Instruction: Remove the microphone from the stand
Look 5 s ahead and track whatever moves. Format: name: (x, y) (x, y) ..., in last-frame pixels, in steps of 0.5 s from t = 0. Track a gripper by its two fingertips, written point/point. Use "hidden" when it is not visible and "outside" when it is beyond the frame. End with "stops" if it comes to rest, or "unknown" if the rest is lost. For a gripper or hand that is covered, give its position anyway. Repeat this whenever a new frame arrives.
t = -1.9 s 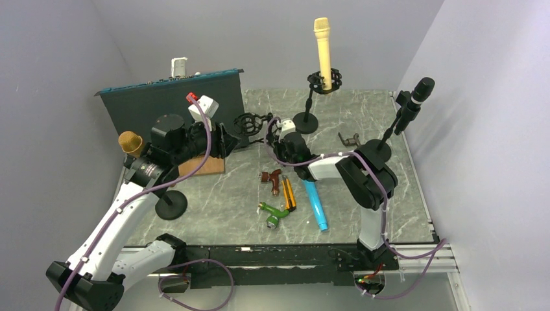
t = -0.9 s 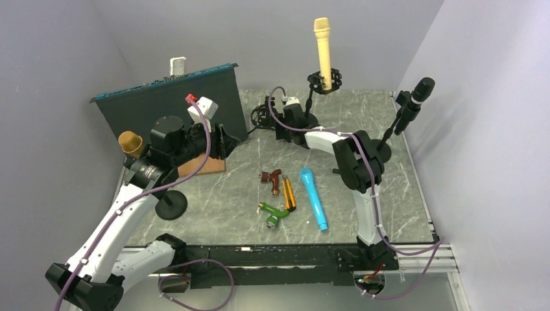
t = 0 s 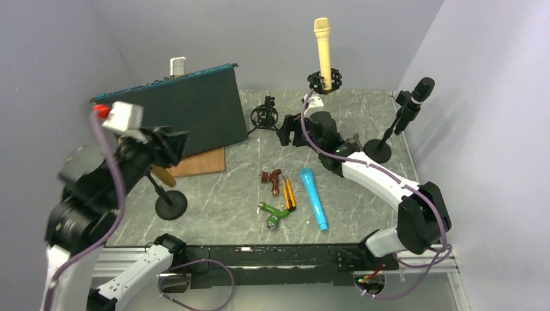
gold microphone: (149, 160) (149, 160) (149, 160) (170, 151) (212, 142) (213, 150) (212, 154) (210, 154) hidden (230, 143) (228, 152)
black round-base stand with clip: (164, 189) (164, 189) (164, 189) (179, 182) (214, 175) (216, 178) (217, 179) (217, 179) (217, 179) (221, 182) (222, 186)
robot's left gripper: (174, 127)/(189, 131) (123, 154)/(143, 150) (139, 150)/(152, 146) (160, 141)/(172, 139) (210, 130)/(220, 132) (213, 133)/(225, 138) (188, 136)/(204, 140) (146, 144)/(165, 146) (159, 155)/(177, 156) (188, 156)/(206, 165) (209, 165)/(220, 178)
robot's right gripper: (277, 132)/(296, 129) (245, 150)/(264, 141) (240, 152)/(259, 141) (245, 153)/(265, 142) (251, 150)/(271, 139) (251, 147)/(272, 136) (230, 148)/(253, 135) (195, 150)/(222, 134) (195, 141)/(209, 133) (217, 140)/(222, 128) (213, 159)/(210, 146)

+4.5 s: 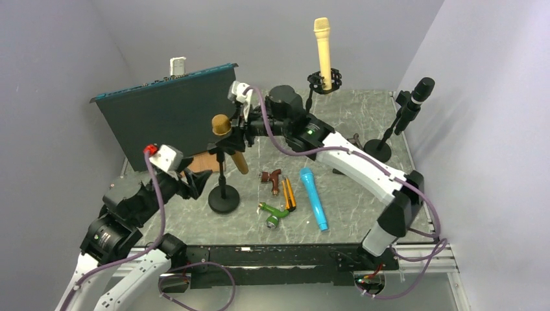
gold microphone: (230, 143) (228, 153) stops
robot's left gripper: (195, 158)/(211, 169) (208, 166)/(219, 179) (200, 158)/(214, 171) (216, 160)/(224, 170) (215, 160)/(223, 170) (210, 161)/(221, 173) (211, 161)/(219, 170) (206, 160)/(219, 173) (208, 161)/(216, 169) (207, 160)/(216, 169) (213, 162)/(218, 167)
robot's right gripper: (215, 143)/(218, 131) (213, 160)/(210, 146) (216, 165)/(211, 152) (217, 167)/(211, 154) (214, 165)/(210, 152) stops

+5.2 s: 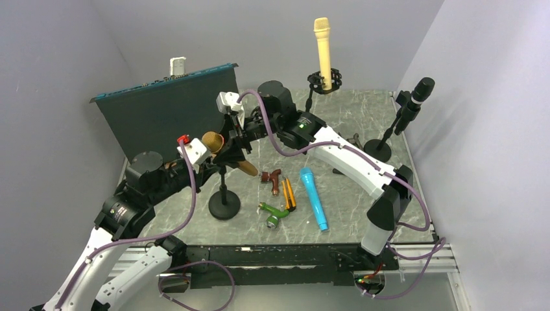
gold microphone: (229, 153) (238, 131) (276, 132) (299, 162) (316, 183) (327, 197) stops
black round-base stand with clip: (223, 187) (223, 187) (223, 189) (222, 191) (220, 193) (219, 195) stops
robot's left gripper: (216, 162)/(218, 164) (212, 162)/(217, 167) (207, 163)/(215, 171) (203, 158)/(212, 167) (210, 162)/(219, 171) (208, 163)/(221, 174) (200, 156)/(212, 166) (210, 162)/(212, 163) (215, 161)/(216, 161) (216, 166)/(216, 166) (204, 171)/(213, 176)
robot's right gripper: (212, 161)/(209, 148) (218, 138)/(218, 122) (258, 123)/(267, 112) (301, 146)/(313, 141) (317, 173)/(328, 170) (315, 184)/(328, 181) (310, 181)/(331, 176) (306, 168)/(330, 163) (302, 156)/(326, 150) (290, 155)/(313, 148) (247, 160)/(261, 152)

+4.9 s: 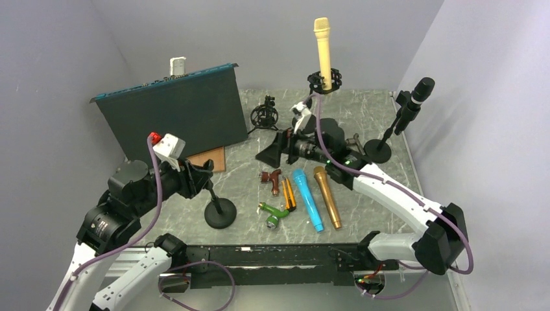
robot's left gripper: (206, 170)/(212, 173) (188, 155)/(204, 163) (173, 146)/(190, 154) (169, 145)/(187, 153) (171, 147)/(188, 154) (172, 149)/(189, 156) (174, 150)/(191, 156) (172, 125)/(188, 132) (188, 126)/(205, 132) (188, 131)/(204, 137) (189, 131)/(205, 137)
robot's right gripper: (256, 156)/(271, 148) (222, 165)/(233, 163) (199, 170)/(210, 167) (196, 173)/(202, 172) (195, 177)/(201, 176) (202, 189)/(209, 188) (200, 194)/(213, 191) (213, 185)/(233, 177) (277, 118)/(305, 114) (315, 58)/(344, 58) (315, 61)/(335, 58)

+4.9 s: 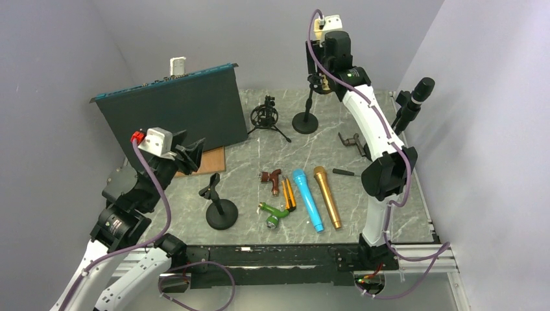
cream microphone: (323, 53) (323, 53) (331, 34) (355, 74) (340, 143) (313, 187) (315, 190) (318, 188) (319, 187) (321, 187) (314, 189)
robot's left gripper: (188, 131)/(204, 137) (193, 131)/(209, 137) (196, 130)/(211, 136) (200, 131)/(214, 137) (201, 133)/(215, 139) (203, 133)/(217, 139) (208, 133)/(221, 139) stops
robot's right gripper: (314, 61)/(336, 58) (319, 58)/(329, 56) (324, 33)/(335, 31) (351, 76)/(363, 75) (330, 145)/(339, 144) (306, 195)/(314, 193) (311, 194)/(320, 191) (314, 192)/(322, 190) (313, 191)/(321, 188) (318, 190)/(327, 188) (311, 192)/(320, 190)

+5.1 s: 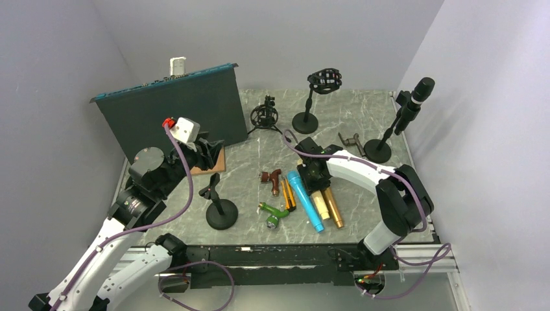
robot's right gripper: (310, 193)/(318, 191) (307, 196)/(319, 192) (303, 179)/(320, 174) (313, 93)/(334, 94) (309, 64)/(329, 64) (307, 71)/(326, 70) (308, 75)/(323, 73) (306, 79)/(317, 77) (304, 80)/(315, 77) (305, 95)/(315, 93) (303, 94)/(321, 90)

